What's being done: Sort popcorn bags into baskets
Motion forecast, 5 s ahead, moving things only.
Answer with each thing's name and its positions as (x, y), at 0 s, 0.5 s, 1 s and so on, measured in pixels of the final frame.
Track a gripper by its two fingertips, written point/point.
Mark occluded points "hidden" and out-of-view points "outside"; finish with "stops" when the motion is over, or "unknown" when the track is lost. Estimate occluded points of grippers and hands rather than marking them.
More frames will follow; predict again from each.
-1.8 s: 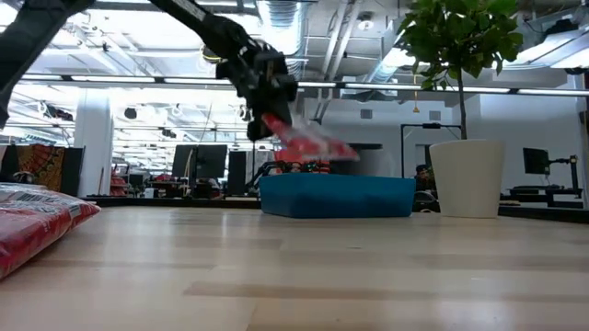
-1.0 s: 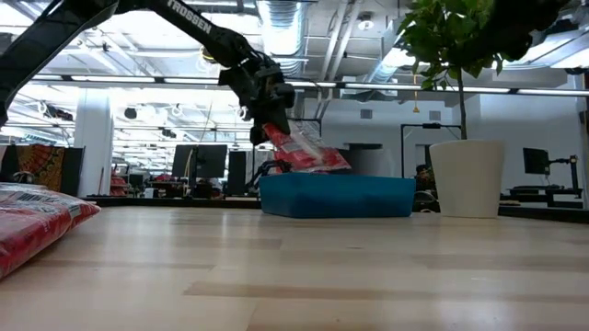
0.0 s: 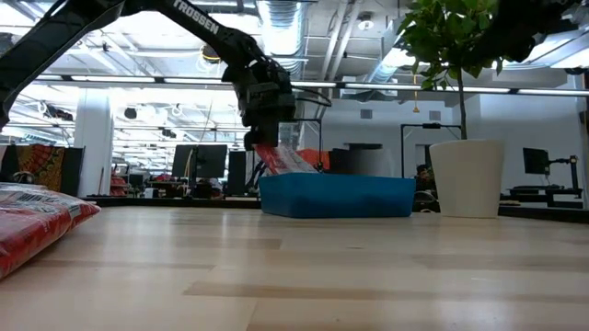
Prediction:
red popcorn bag: (289, 167) (293, 179) (294, 185) (294, 188) (292, 180) hidden hidden hidden hidden hidden hidden
red popcorn bag: (32, 222) (32, 222) (32, 222) (32, 222) (32, 222) (32, 222) (33, 222) (35, 222) (37, 221) (54, 217) (128, 198)
robot's left gripper: (275, 158)/(278, 145) (280, 158)/(282, 155) (288, 152)/(293, 154) (288, 172)/(288, 173) (290, 169)/(290, 169) (268, 88)/(268, 87) (136, 61)/(135, 52) (40, 168)/(15, 129) (5, 233)/outside outside (100, 174)/(100, 174)
robot's right gripper: (468, 62)/(468, 63) (468, 62)/(468, 63) (472, 81)/(472, 83) (471, 82)/(471, 84) (472, 83)/(472, 83) (471, 82)/(471, 83) (464, 73)/(464, 76) (452, 81)/(452, 86) (445, 108)/(444, 113) stops

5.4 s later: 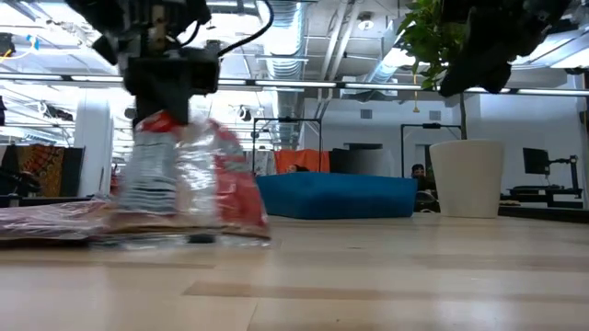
red popcorn bag: (188, 182) (217, 184) (247, 186) (260, 197) (248, 217) (248, 217) (260, 218) (263, 219) (266, 220) stops
red and yellow popcorn bag: (60, 222) (69, 221) (78, 219) (80, 219) (74, 219) (74, 219) (73, 219) (71, 219) stops
robot's left gripper: (186, 123)/(186, 123) (252, 73)/(252, 73) (292, 43)/(292, 43) (307, 59)/(307, 59) (217, 87)/(218, 80) (222, 177)/(231, 158) (212, 220)/(219, 196) (208, 213)/(214, 179) (189, 175)/(198, 129) (241, 156)/(246, 127) (223, 216)/(226, 199)
robot's right gripper: (443, 88)/(443, 94) (451, 70)/(449, 77) (452, 72)/(451, 79) (459, 76)/(458, 83) (451, 95)/(452, 101) (392, 165)/(393, 165) (364, 213)/(365, 213) (308, 216)/(309, 217) (295, 190)/(296, 190) (299, 185)/(300, 186) (301, 187)/(302, 187)

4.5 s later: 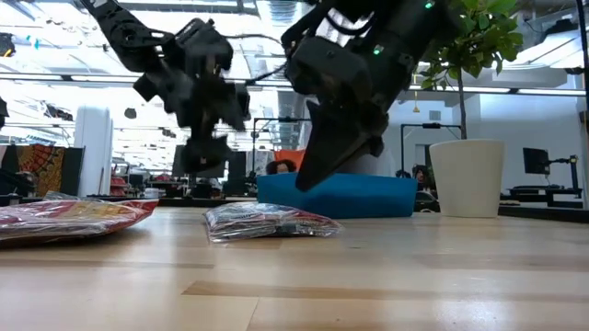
red popcorn bag: (270, 222) (270, 222) (265, 220) (252, 217) (239, 213) (269, 140) (331, 93) (351, 163) (348, 173) hidden hidden
robot's left gripper: (241, 156)/(246, 127) (223, 216)/(226, 199) (223, 221)/(224, 201) (223, 221)/(222, 199) (220, 216)/(220, 206) (243, 132)/(244, 131) (315, 85)/(316, 84) (339, 148)/(339, 148) (343, 167)/(347, 161) (319, 160)/(327, 149) (269, 91)/(271, 65)
robot's right gripper: (299, 185)/(300, 186) (301, 187)/(302, 187) (312, 196)/(313, 197) (301, 225)/(302, 225) (297, 190)/(299, 191) (383, 69)/(383, 71) (441, 45)/(441, 46) (455, 47)/(455, 48) (464, 53)/(464, 55) (463, 53)/(464, 55) (460, 50)/(460, 52)

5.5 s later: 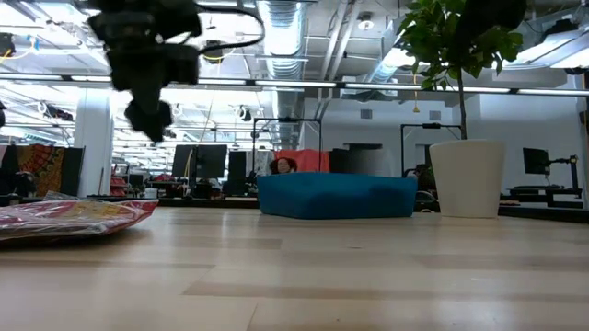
red and yellow popcorn bag: (66, 219) (66, 219) (62, 220) (57, 220) (83, 204) (233, 163) (267, 164) (256, 193) (249, 211) (249, 211) (243, 212)
robot's left gripper: (165, 138)/(160, 110) (127, 198)/(115, 185) (93, 236)/(73, 221) (78, 246)/(78, 245) (157, 170)/(157, 170) (250, 103)/(250, 103) (280, 82)/(280, 82) (242, 114)/(243, 112) (227, 167)/(232, 150) (213, 229)/(221, 223) (210, 230)/(211, 230)

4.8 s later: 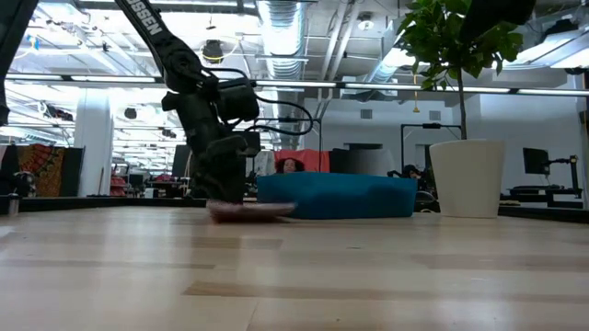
red and yellow popcorn bag: (249, 211) (240, 208) (261, 177) (297, 140) (296, 129) (295, 149) (299, 175) hidden hidden hidden hidden
robot's left gripper: (210, 230)/(213, 229) (210, 198)/(210, 198) (242, 145)/(242, 145) (274, 107)/(274, 107) (269, 105)/(269, 105) (274, 133)/(274, 133) (277, 140)/(278, 138) (277, 140)/(283, 133) outside outside outside
robot's right gripper: (464, 39)/(464, 41) (464, 39)/(464, 42) (467, 44)/(467, 46) (469, 48)/(469, 49) (469, 48)/(469, 49) (461, 53)/(461, 55) (464, 56)/(464, 58) (456, 56)/(456, 58) outside outside (479, 30)/(479, 33)

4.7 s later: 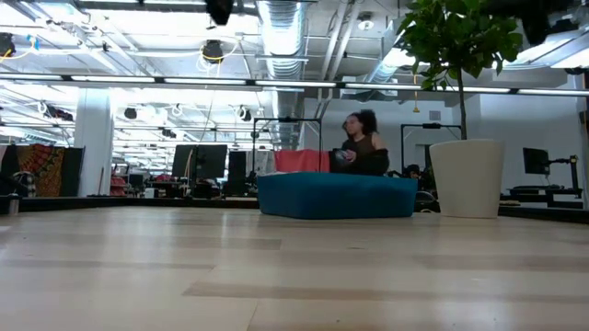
robot's left gripper: outside (174, 15)/(167, 1) (155, 45)/(146, 31) (144, 43)/(133, 28) (142, 66)/(131, 53) (141, 82)/(132, 68) (142, 88)/(132, 75) stops
robot's right gripper: (479, 7)/(479, 8) (482, 39)/(482, 41) (473, 71)/(473, 74) (458, 101)/(458, 103) (458, 105)/(459, 108) stops

